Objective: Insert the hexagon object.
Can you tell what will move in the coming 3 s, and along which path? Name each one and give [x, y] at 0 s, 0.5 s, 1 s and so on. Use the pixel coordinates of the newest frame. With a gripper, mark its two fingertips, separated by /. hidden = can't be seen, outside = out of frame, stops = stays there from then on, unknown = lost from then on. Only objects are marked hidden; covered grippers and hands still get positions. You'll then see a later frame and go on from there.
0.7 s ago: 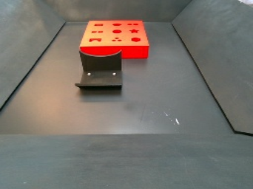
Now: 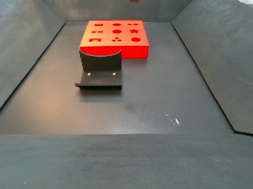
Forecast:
brown hexagonal peg: [134, 1] [135, 6] [135, 14] [136, 20] [137, 25] [140, 26] [141, 28]
robot gripper: outside outside [130, 9]/[140, 7] [130, 17]/[141, 15] [132, 21]/[143, 19] [136, 22]/[146, 21] [136, 25]/[147, 23]

